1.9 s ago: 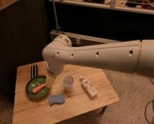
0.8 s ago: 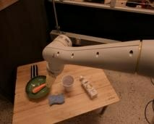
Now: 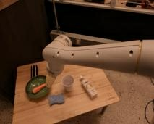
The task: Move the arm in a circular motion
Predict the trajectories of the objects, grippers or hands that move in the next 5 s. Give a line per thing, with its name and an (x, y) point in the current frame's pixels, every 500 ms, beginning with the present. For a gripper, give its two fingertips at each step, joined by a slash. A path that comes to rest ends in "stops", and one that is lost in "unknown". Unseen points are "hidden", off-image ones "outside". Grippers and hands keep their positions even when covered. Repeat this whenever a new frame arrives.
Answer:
robot's right gripper: (48, 85)/(58, 68) (48, 82)/(56, 65) (46, 65)/(53, 53) (54, 59)/(63, 49) (69, 63)/(79, 54) (83, 68)/(94, 59) (98, 74)/(112, 65) (97, 83)/(110, 72) (74, 89)/(87, 74) (51, 87)/(64, 70) (43, 73)/(53, 58)

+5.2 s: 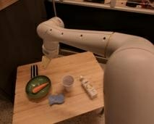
robot's right gripper: (44, 67)/(54, 54) (53, 63)/(64, 52) (69, 66)/(81, 56) (85, 71)/(99, 63) (100, 79)/(116, 73) (108, 90)/(124, 82) (94, 93)/(109, 81) (68, 94)/(82, 78) (47, 88)/(60, 70) (42, 72)/(52, 57) (55, 63)/(64, 51)

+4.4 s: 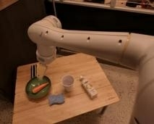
robot's right gripper: (41, 76)/(51, 59) (52, 64)/(62, 51) (69, 63)/(79, 53) (85, 68)/(97, 59) (100, 76)/(115, 69) (113, 86)/(130, 78) (104, 92)/(119, 82) (77, 95)/(93, 80) (54, 89)/(69, 72) (41, 73)/(53, 56) (49, 61)/(59, 48)

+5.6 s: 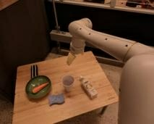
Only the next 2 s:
robot's right gripper: (68, 63)/(79, 54) (84, 69)/(97, 61) (96, 78)/(110, 70) (90, 86)/(106, 76) (68, 97)/(86, 82)

